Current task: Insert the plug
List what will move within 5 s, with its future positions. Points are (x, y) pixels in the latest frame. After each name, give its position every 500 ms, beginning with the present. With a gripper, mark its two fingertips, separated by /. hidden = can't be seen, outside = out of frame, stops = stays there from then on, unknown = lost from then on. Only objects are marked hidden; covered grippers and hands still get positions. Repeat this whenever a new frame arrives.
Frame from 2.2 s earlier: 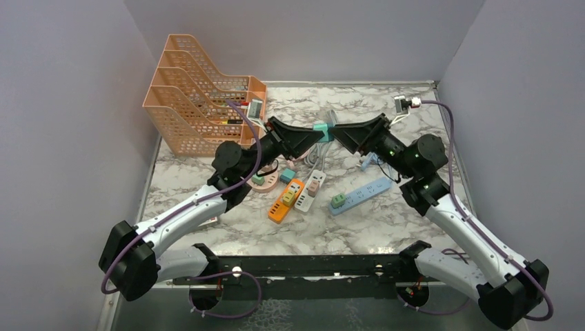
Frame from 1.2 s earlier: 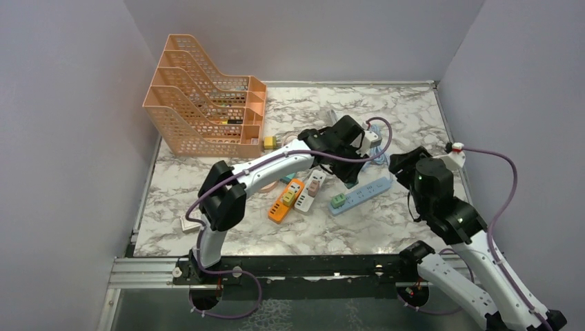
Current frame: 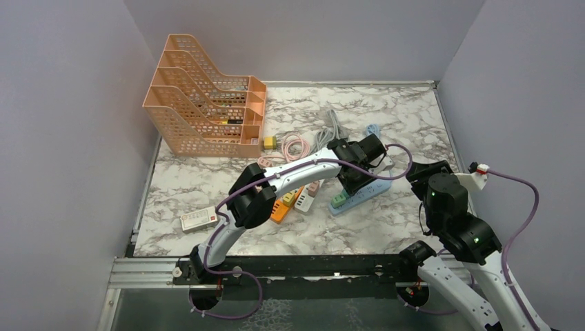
robot's left gripper: (351, 189)/(354, 194) (351, 190)/(355, 196) (350, 190)/(354, 195) (350, 193)/(353, 198) (348, 195)/(352, 200) (347, 197)/(351, 202) (351, 190)/(358, 200) (332, 152)/(345, 163) (288, 162)/(306, 169) (283, 170)/(298, 175) (284, 171)/(297, 176)
robot's right gripper: (412, 163)/(418, 173) (411, 164)/(417, 173) (410, 165)/(417, 174) (412, 165)/(419, 173) (414, 159)/(421, 167) (411, 153)/(417, 161) (414, 145)/(420, 153) (397, 140)/(405, 148) (364, 151)/(372, 157) (357, 160)/(365, 165) (359, 161)/(367, 166)

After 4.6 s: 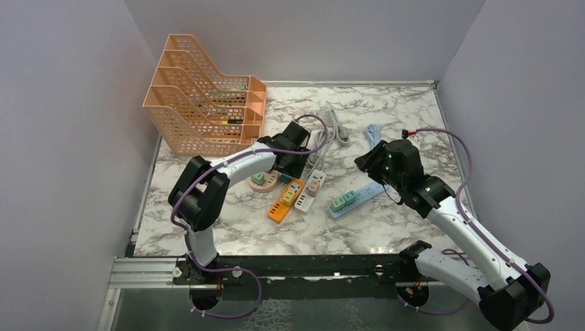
teal plug: (287, 176) (287, 176) hidden hidden hidden hidden hidden (356, 163) hidden hidden (365, 189)
robot's left gripper: (283, 169)/(298, 175) (284, 172)/(297, 177) (286, 172)/(295, 175) (302, 159)/(311, 163) (323, 172)/(329, 180) (330, 169)/(333, 178) (328, 167)/(334, 182) (310, 144)/(326, 164) (287, 146)/(309, 158) (284, 147)/(307, 158) (274, 146)/(298, 155)
robot's right gripper: (357, 160)/(365, 165) (360, 161)/(367, 166) (358, 162)/(365, 167) (336, 171)/(345, 174) (328, 167)/(336, 170) (327, 171)/(334, 174) (327, 175)/(330, 176) (352, 159)/(356, 161) (373, 165)/(378, 168) (373, 177)/(377, 181) (371, 183)/(375, 187)

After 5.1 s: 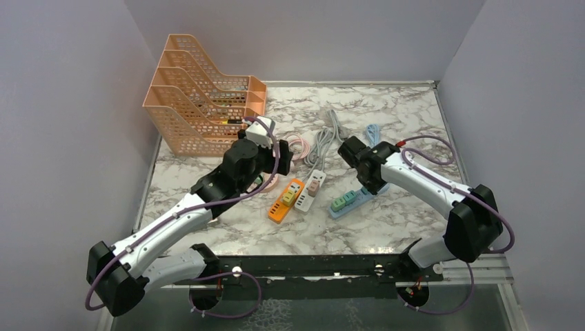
robot's left gripper: (268, 145)/(293, 153) (248, 142)/(275, 144) (246, 142)/(273, 143) stops
robot's right gripper: (370, 183)/(373, 187) (361, 184)/(365, 188) (363, 187)/(367, 191) (361, 185)/(364, 189) (362, 186)/(365, 190) (360, 187)/(364, 190) (360, 188)/(364, 192) (359, 188)/(363, 192) (358, 188)/(362, 193) (349, 196)/(356, 204) (350, 186)/(363, 200)

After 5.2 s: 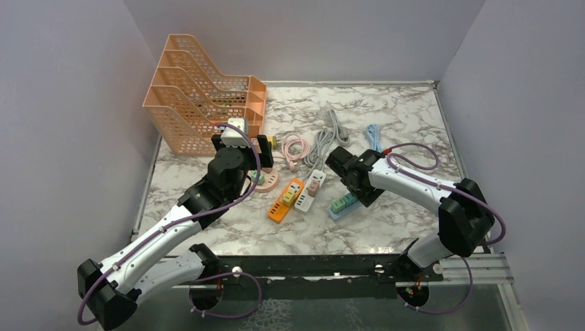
robot's left gripper: (242, 142)/(270, 142) (242, 142)/(270, 142) (242, 142)/(270, 143) (244, 142)/(271, 143) (244, 143)/(272, 144) (242, 145)/(270, 145) (236, 150)/(262, 146) (233, 148)/(260, 144) stops
robot's right gripper: (353, 186)/(365, 199) (360, 190)/(362, 193) (359, 192)/(362, 196) (358, 194)/(362, 198) (346, 176)/(363, 191) (318, 155)/(333, 158) (266, 140)/(273, 140) (263, 131)/(270, 130) (263, 138)/(273, 134) (262, 149)/(275, 141) (265, 150)/(275, 143)

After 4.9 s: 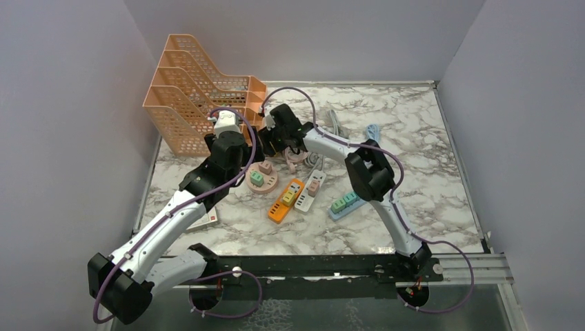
yellow plug: hidden hidden hidden (306, 155) (306, 157) (306, 160) (307, 164) (309, 169) (310, 170) (312, 171) (318, 171)
robot's left gripper: (232, 147)/(259, 143) (235, 148)/(261, 144) (257, 152)/(280, 149) (287, 161)/(304, 160) (296, 159)/(308, 157) (300, 155)/(304, 154) (299, 160)/(304, 160) (304, 171)/(308, 171) (307, 176)/(311, 175) (306, 177)/(314, 175) (312, 178)/(315, 177)
robot's right gripper: (265, 151)/(275, 144) (268, 145)/(280, 140) (284, 149)/(298, 152) (301, 146)/(312, 155) (299, 150)/(308, 160) (298, 149)/(307, 160) (308, 152)/(328, 149) (307, 188)/(317, 169) (307, 188)/(315, 172) (309, 186)/(314, 177) (309, 187)/(314, 178)

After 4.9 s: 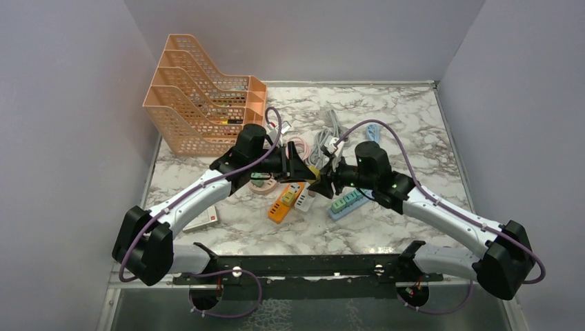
yellow plug: (314, 172) (331, 170) (349, 169) (369, 169) hidden hidden hidden hidden hidden hidden hidden
robot's left gripper: (309, 179)/(315, 177) (311, 173)/(315, 172) (318, 160)/(323, 162) (364, 169)/(368, 174) (373, 181)/(377, 186) (368, 183)/(372, 188) stops
robot's right gripper: (309, 186)/(313, 177) (309, 182)/(320, 168) (343, 141)/(358, 144) (375, 152)/(384, 162) (383, 155)/(391, 166) (385, 159)/(392, 169) (387, 162)/(395, 173) (388, 164)/(396, 175) stops

